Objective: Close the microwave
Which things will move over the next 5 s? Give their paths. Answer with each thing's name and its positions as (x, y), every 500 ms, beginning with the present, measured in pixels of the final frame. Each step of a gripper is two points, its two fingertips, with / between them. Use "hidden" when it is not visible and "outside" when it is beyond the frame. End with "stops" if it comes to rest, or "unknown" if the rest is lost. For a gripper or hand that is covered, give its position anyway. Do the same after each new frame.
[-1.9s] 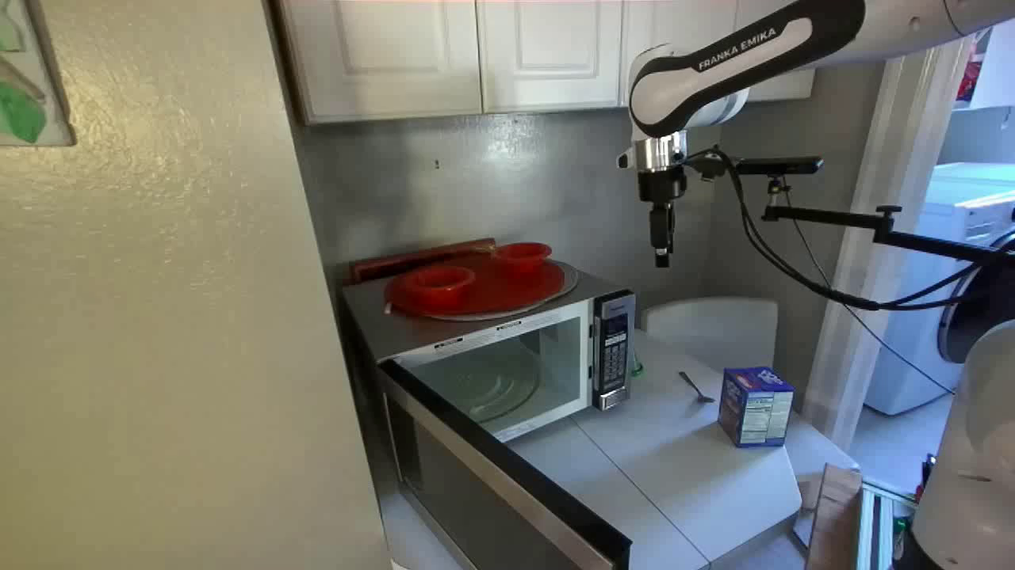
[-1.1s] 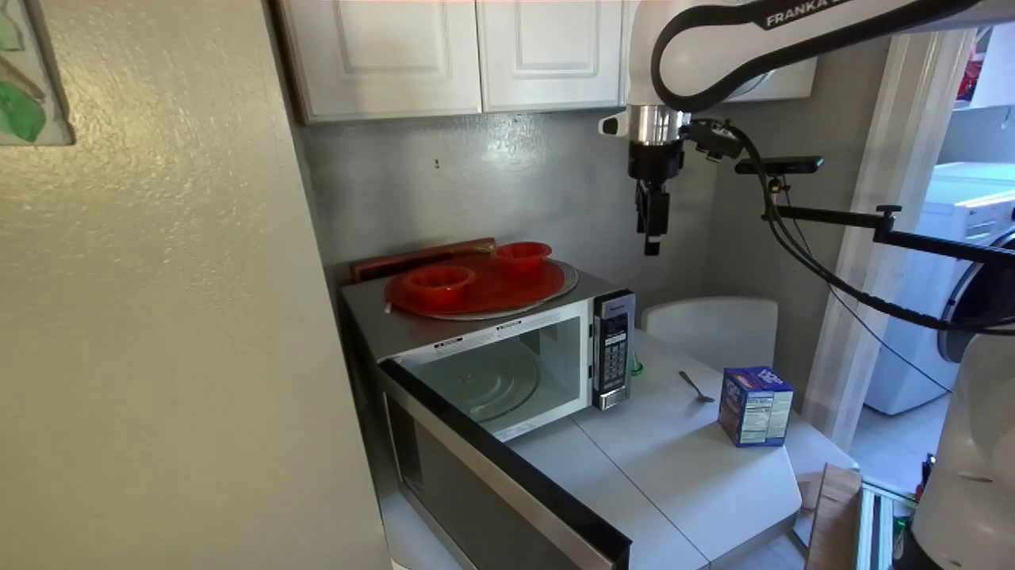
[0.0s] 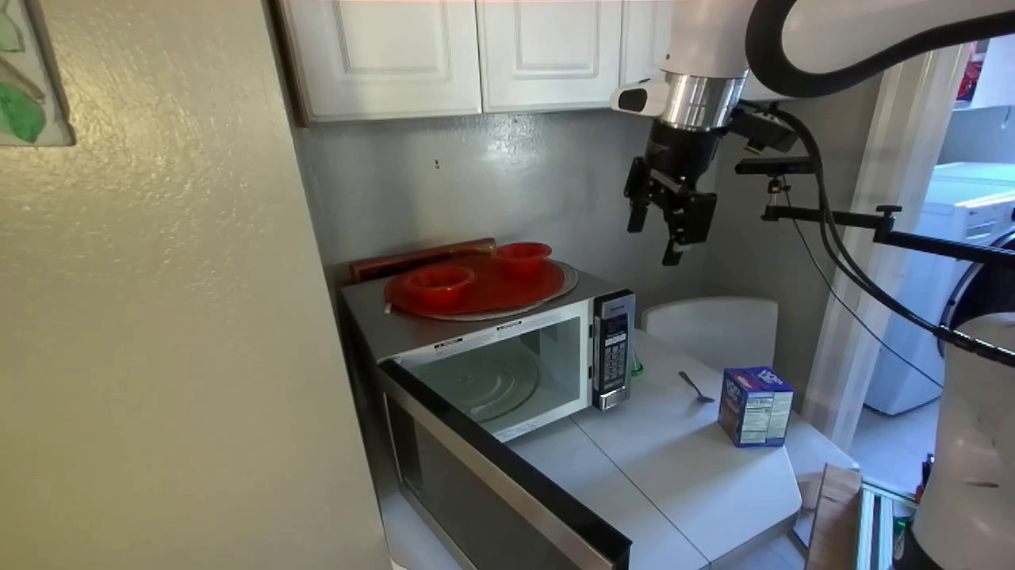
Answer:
microwave door: (495, 492) (495, 492) (495, 492) (495, 492) (495, 492) (495, 492) (495, 492) (523, 472) (520, 442) (508, 412) (506, 401)
gripper: (635, 230)/(667, 261) (580, 236)/(621, 272) (495, 307)/(516, 324) (461, 397)/(462, 397) (453, 462)/(454, 463) (458, 471)/(459, 472) (467, 478)/(468, 479) (504, 439)/(505, 439) (539, 425)/(539, 426) (564, 403)/(564, 404) (587, 397)/(587, 397)

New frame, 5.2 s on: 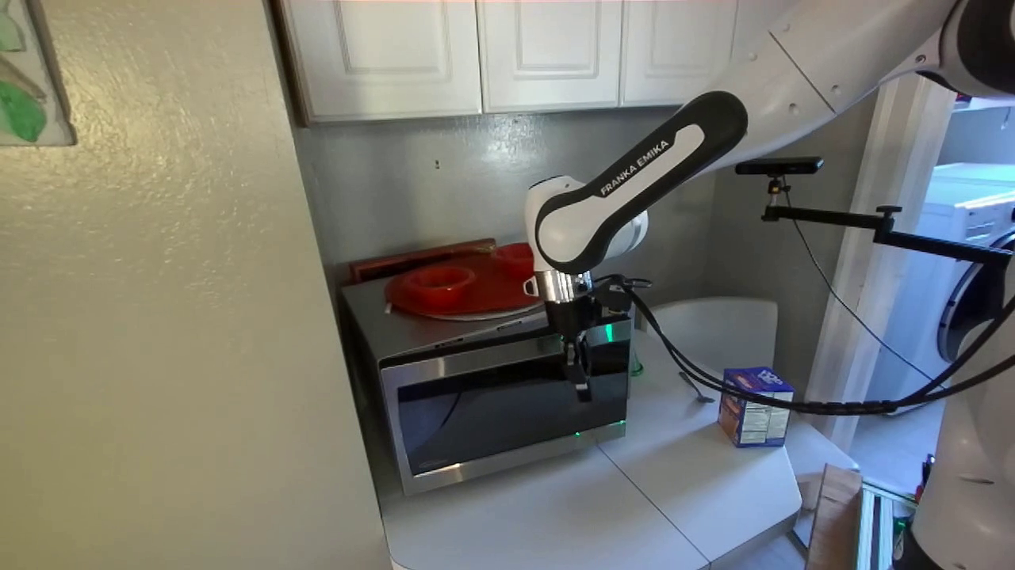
gripper: (587, 398)/(587, 399) (578, 395)/(578, 395) (578, 395)/(578, 395) (576, 388)/(576, 388) (568, 371)/(568, 371) (570, 369)/(570, 369) (569, 367)/(569, 367) (566, 374)/(566, 374) (593, 369)/(593, 370) (618, 338)/(615, 339) (651, 304)/(628, 308)

